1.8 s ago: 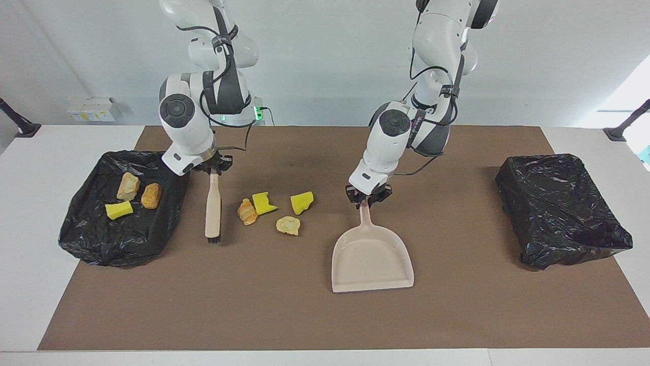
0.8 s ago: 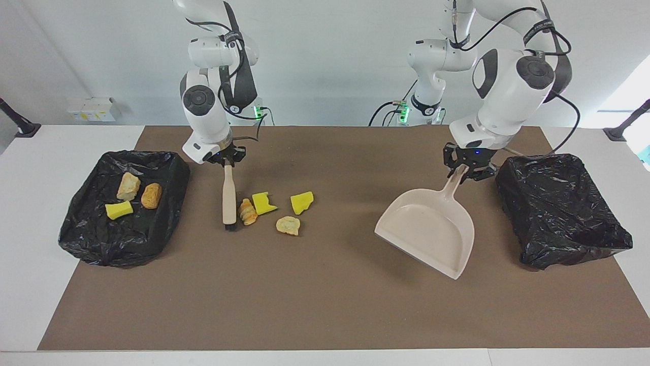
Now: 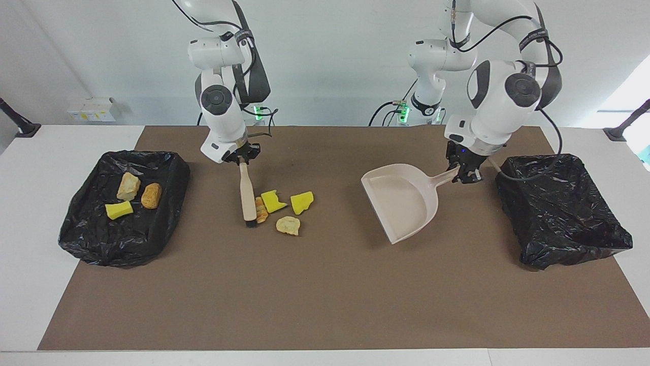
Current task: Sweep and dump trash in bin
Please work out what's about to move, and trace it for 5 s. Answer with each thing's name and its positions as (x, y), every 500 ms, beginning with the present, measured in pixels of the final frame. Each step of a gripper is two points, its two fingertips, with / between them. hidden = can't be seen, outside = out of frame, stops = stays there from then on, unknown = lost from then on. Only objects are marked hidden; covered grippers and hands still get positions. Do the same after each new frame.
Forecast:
beige hand brush: (248, 193) (263, 189) (275, 187) (296, 188) (325, 190) (328, 192) (292, 201) (273, 213) (315, 204) (345, 189) (334, 184)
beige dustpan: (403, 200) (381, 202) (369, 202) (369, 202) (369, 202) (370, 204) (372, 207) (373, 209) stops
yellow sponge piece: (272, 201) (286, 197) (298, 195) (317, 192) (344, 188) (355, 188) (354, 191) (354, 194) (362, 193) (375, 191) (380, 195)
yellow and green sponge piece: (302, 201) (312, 200) (322, 200) (339, 203) (357, 204) (362, 206) (364, 209) (366, 211) (371, 208) (378, 206) (380, 214)
golden croissant piece: (259, 209) (274, 206) (287, 204) (309, 205) (337, 205) (339, 206) (334, 207) (333, 207) (344, 202) (361, 195) (362, 198)
pale bread slice: (288, 226) (288, 226) (289, 226) (291, 228) (292, 230) (292, 230) (292, 230) (299, 228) (330, 217) (361, 207) (351, 216)
robot's left gripper: (450, 173)/(455, 182) (420, 179)/(424, 187) (411, 179)/(416, 187) (411, 179)/(415, 186) (412, 179)/(416, 187) stops
robot's right gripper: (240, 164)/(247, 163) (259, 160)/(266, 158) (264, 160)/(272, 158) (283, 161)/(290, 160) (323, 161)/(330, 159) (329, 157)/(336, 156) (283, 168)/(291, 168) (257, 186)/(264, 185) (299, 177)/(306, 174) (331, 163)/(337, 160) (310, 156)/(317, 153)

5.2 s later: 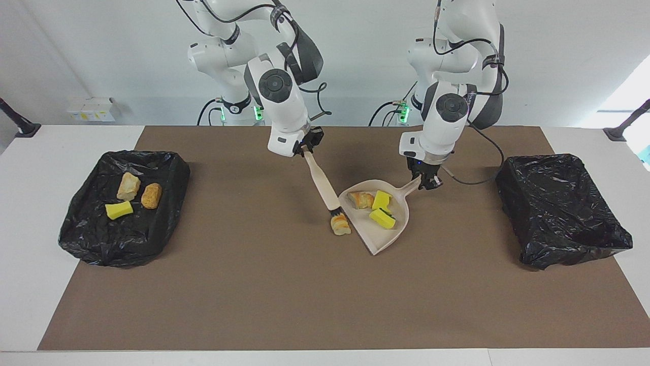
beige hand brush: (323, 183) (318, 197) (324, 206) (345, 192) (353, 182) (349, 176) (343, 163) (347, 154) stops
beige dustpan: (378, 212) (381, 217) (378, 213) (378, 213) (383, 218) (403, 224) (445, 225) (500, 208) (558, 188) (591, 182) (599, 185)
yellow sponge piece: (382, 200) (385, 204) (382, 200) (382, 201) (387, 205) (404, 210) (440, 211) (490, 193) (546, 173) (583, 168) (596, 172)
yellow and green sponge piece: (382, 219) (388, 223) (382, 219) (383, 219) (389, 223) (410, 230) (454, 230) (509, 212) (567, 191) (602, 187) (608, 192)
golden croissant piece: (361, 200) (365, 205) (362, 200) (363, 201) (370, 206) (384, 213) (418, 215) (470, 199) (527, 180) (559, 173) (568, 173)
pale bread slice: (340, 225) (338, 225) (341, 222) (357, 211) (360, 219) (379, 227) (423, 232) (480, 217) (540, 197) (569, 189) (568, 193)
robot's left gripper: (415, 182)/(421, 189) (417, 183)/(423, 190) (416, 183)/(422, 190) (416, 183)/(422, 190) (418, 184)/(424, 191) (433, 187)/(441, 193) (467, 181)/(476, 186) (514, 158)/(523, 163) (569, 137)/(578, 142) (624, 133)/(635, 138) (635, 138)/(647, 144)
robot's right gripper: (303, 155)/(310, 152) (300, 169)/(307, 166) (309, 177)/(316, 175) (321, 169)/(328, 166) (337, 155)/(343, 152) (330, 149)/(337, 146) (330, 132)/(337, 131) (343, 127)/(350, 127) (343, 133)/(352, 133) (337, 128)/(360, 128) (321, 121)/(347, 119)

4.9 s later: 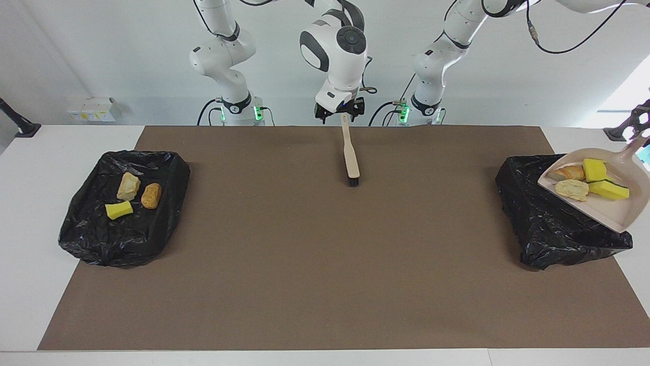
beige dustpan: (598, 184) (602, 188) (599, 186) (595, 185) (602, 186) (606, 187) (611, 188) (610, 184) (599, 183) (570, 183) (529, 196)
yellow sponge piece: (595, 171) (602, 177) (595, 177) (585, 180) (576, 185) (572, 190) (566, 197) (561, 199) (557, 197) hidden (576, 205)
yellow and green sponge piece: (608, 190) (601, 204) (585, 200) (570, 199) (555, 211) (555, 211) (555, 211) (555, 211) (555, 211) hidden hidden
golden croissant piece: (568, 173) (572, 178) (567, 175) (540, 184) (529, 189) (529, 189) (529, 189) (529, 189) (529, 189) (529, 189) hidden
pale bread slice: (572, 189) (542, 222) (541, 220) (541, 220) (541, 220) (541, 220) (541, 220) (541, 220) (541, 220) (541, 220) hidden
robot's left gripper: (635, 138)/(647, 144) outside outside outside outside outside outside outside outside (639, 137)/outside (571, 147)/(583, 153)
robot's right gripper: (324, 122)/(350, 120) (294, 126)/(323, 120) (245, 138)/(276, 128) (199, 147)/(232, 138) (167, 155)/(204, 149) (144, 157)/(182, 154) (145, 146)/(181, 149) stops

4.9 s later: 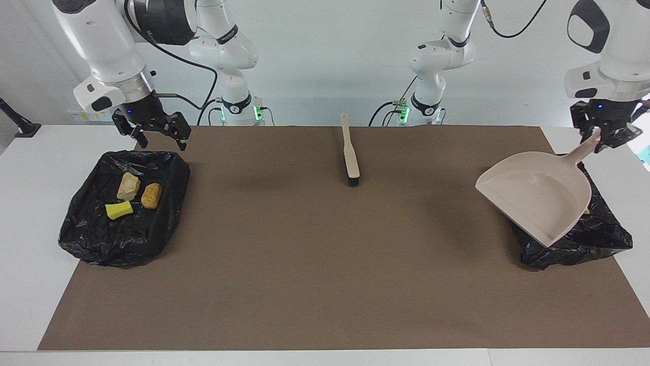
beige dustpan: (537, 193) (468, 213) (408, 238) (371, 250) (352, 245) (347, 242) stops
robot's left gripper: (583, 144)/(595, 151) (483, 161)/(495, 165) (406, 183)/(417, 184) (356, 204)/(365, 204) (346, 199)/(355, 200) (340, 199)/(355, 200) (351, 199)/(379, 199) (402, 186)/(431, 182) (446, 169)/(477, 167) (468, 156)/(499, 154) (497, 141)/(530, 141)

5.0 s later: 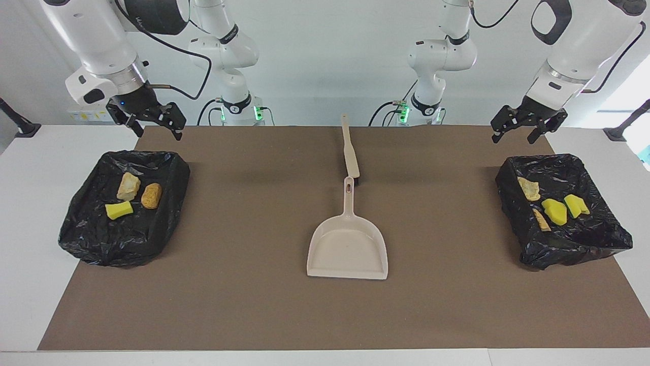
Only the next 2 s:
robot's left gripper: (497, 141)/(530, 141) (505, 136)/(539, 136) (510, 128)/(546, 127) (508, 129)/(543, 129) (504, 129)/(540, 129)

